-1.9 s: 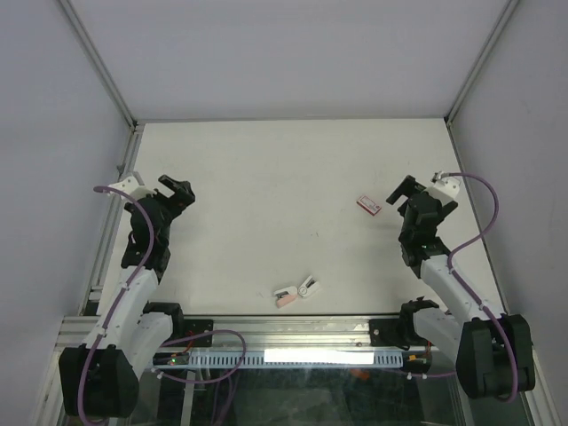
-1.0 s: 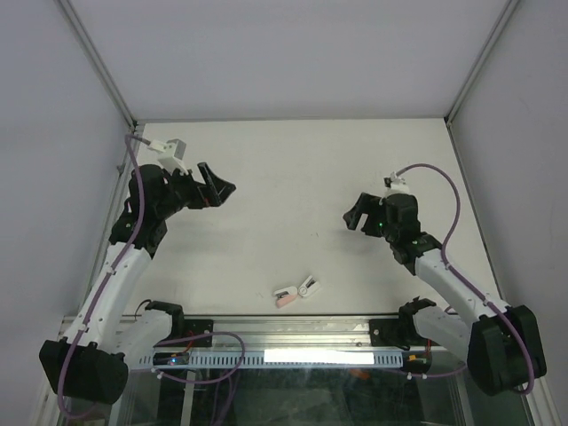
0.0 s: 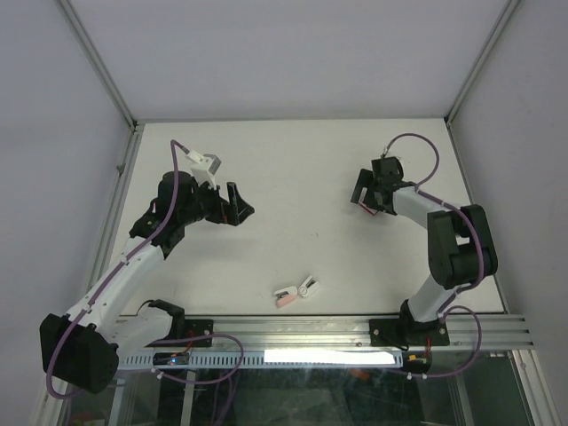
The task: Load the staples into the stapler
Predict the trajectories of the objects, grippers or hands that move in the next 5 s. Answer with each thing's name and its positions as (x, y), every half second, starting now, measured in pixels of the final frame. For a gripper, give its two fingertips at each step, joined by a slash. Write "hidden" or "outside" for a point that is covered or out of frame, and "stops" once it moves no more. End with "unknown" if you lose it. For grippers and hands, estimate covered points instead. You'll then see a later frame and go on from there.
red and white staple box sleeve: (368, 207) hidden hidden (326, 193) (326, 193) (309, 205) (303, 209) (301, 210) (301, 210) (302, 212) (305, 215)
robot's left gripper: (228, 203)/(253, 209) (227, 203)/(252, 208) (227, 203)/(252, 208) (224, 202)/(250, 207) (223, 205)/(249, 210) (223, 206)/(250, 210) (253, 213)/(277, 216) (279, 202)/(300, 216) (287, 206)/(302, 221) (293, 209)/(301, 218) (297, 213)/(304, 223)
robot's right gripper: (357, 200)/(383, 207) (342, 200)/(366, 203) (303, 211)/(325, 205) (315, 178)/(339, 175) (315, 185)/(335, 182) (299, 198)/(316, 195) (306, 199)/(323, 198) (320, 198)/(335, 201) (314, 201)/(324, 204) (311, 200)/(318, 203) (308, 201)/(314, 204)

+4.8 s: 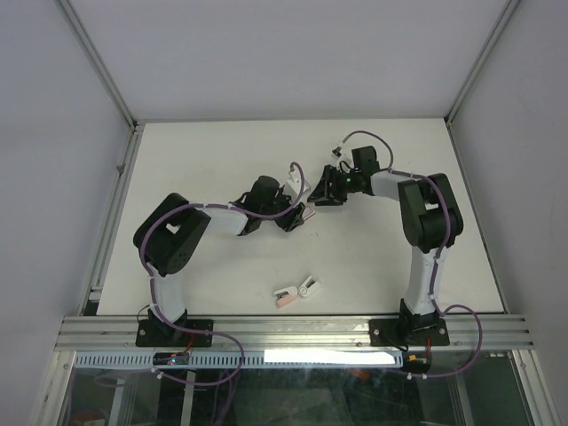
robot's left gripper: (297, 213)/(304, 222) (296, 212)/(305, 224) (298, 213)/(304, 222) (297, 213)/(304, 222) (298, 213)/(304, 222) (295, 210)/(308, 224) (286, 216)/(298, 215) (289, 229)/(296, 226) (291, 221)/(295, 220) (293, 218)/(293, 218) (289, 215)/(289, 214)
robot's right gripper: (308, 200)/(315, 203) (308, 204)/(313, 206) (307, 207)/(312, 210) (305, 210)/(308, 212) (307, 210)/(309, 211) (310, 213)/(310, 213) (316, 215)/(316, 215) (317, 214)/(317, 214) (317, 214)/(317, 214) (318, 213)/(318, 213) (323, 211)/(323, 211)

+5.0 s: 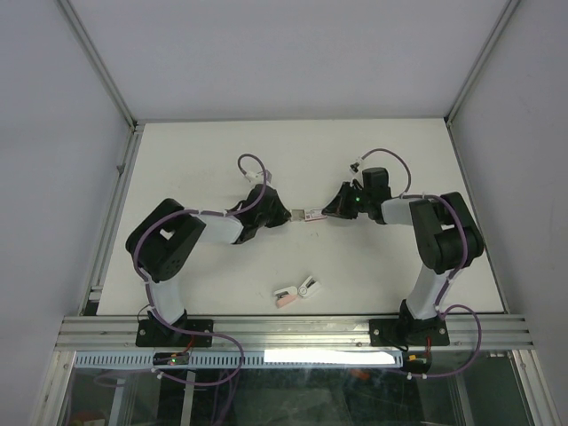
small inner tray of staples: (302, 215) (288, 210) (277, 206) stops
pink and white mini stapler: (286, 296) (286, 296) (286, 296) (286, 296) (286, 296) (286, 296) (286, 296) (286, 296) (286, 291) (288, 279) (290, 268)
robot's left gripper: (288, 214)/(289, 214) (269, 208)/(270, 208) (257, 209)/(269, 205) (258, 212)/(277, 213) (283, 260)/(294, 268) (279, 281)/(288, 287) (279, 282)/(286, 287) (274, 287)/(281, 291) (277, 288)/(280, 290) (280, 285)/(281, 285) (283, 268)/(284, 268)
robot's right gripper: (323, 211)/(323, 211) (330, 210)/(330, 210) (332, 208)/(337, 210) (332, 203)/(347, 208) (324, 211)/(339, 211) (325, 221)/(340, 222) (325, 222)/(340, 222) (326, 221)/(341, 222) (326, 221)/(341, 222) (316, 231)/(331, 229) (299, 250)/(312, 246)

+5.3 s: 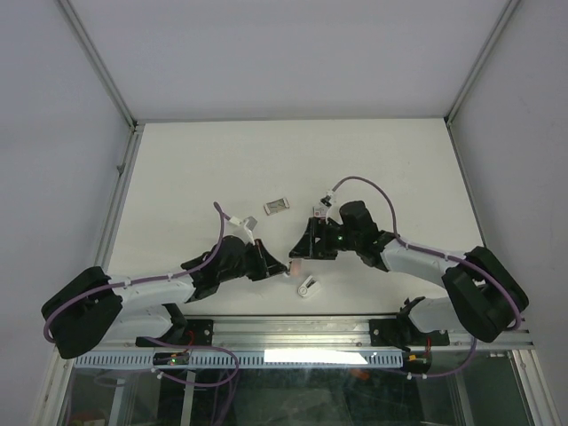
robot's right gripper: (290, 255)/(303, 256) (288, 258)/(294, 260) (290, 252)/(293, 253) (291, 249)/(295, 251) (292, 250)/(296, 252) (293, 248)/(296, 250) (293, 249)/(296, 251) (293, 244)/(309, 245) (287, 269)/(304, 258) stops

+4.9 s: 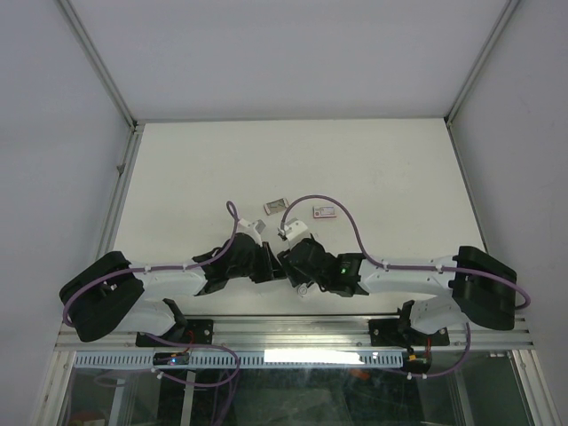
pink and white mini stapler: hidden hidden hidden (295, 257) (295, 257) (296, 263) (296, 263) (297, 260) (294, 246) (293, 235) (294, 232)
robot's left gripper: (286, 275)/(288, 274) (289, 270)/(291, 269) (286, 274)/(288, 273) (286, 277)/(288, 277) (285, 276)/(286, 276) (288, 278)/(289, 278) (288, 280)/(290, 280) (279, 273)/(288, 273) (256, 257)/(273, 255) (251, 257)/(270, 254) (249, 258)/(268, 255)
robot's right gripper: (288, 269)/(302, 259) (291, 263)/(304, 254) (304, 248)/(316, 241) (308, 244)/(320, 239) (305, 236)/(322, 230) (304, 251)/(313, 244) (305, 253)/(308, 251) (306, 249)/(309, 248) (308, 239)/(311, 239) (302, 226)/(306, 226) (304, 221)/(322, 223)

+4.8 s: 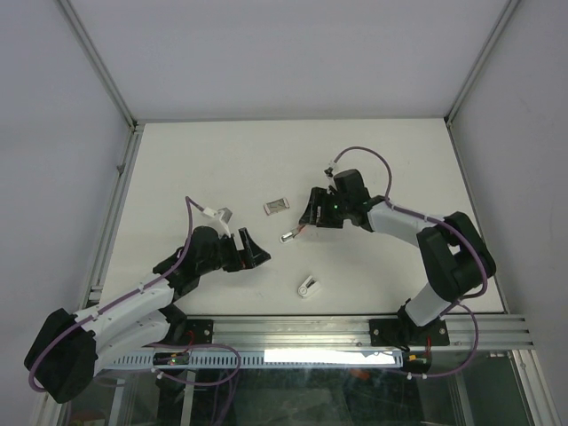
white mini stapler: (309, 287) (309, 287) (309, 287) (309, 287) (305, 286) (299, 263) (291, 240) stops
robot's left gripper: (249, 258)/(269, 255) (274, 258)/(292, 263) (297, 263)/(311, 267) (304, 271)/(314, 274) (308, 275)/(310, 275) (297, 250)/(298, 250) (287, 225)/(288, 224) (285, 222)/(286, 222) (285, 221)/(286, 221) (283, 221)/(284, 221) (282, 225)/(283, 225)
robot's right gripper: (301, 222)/(316, 224) (319, 217)/(339, 217) (329, 230)/(349, 231) (330, 231)/(350, 233) (332, 232)/(351, 233) (324, 230)/(342, 231) (294, 255)/(310, 249) (287, 248)/(303, 244) (287, 234)/(294, 233) (289, 233)/(293, 232) (295, 234)/(298, 232)

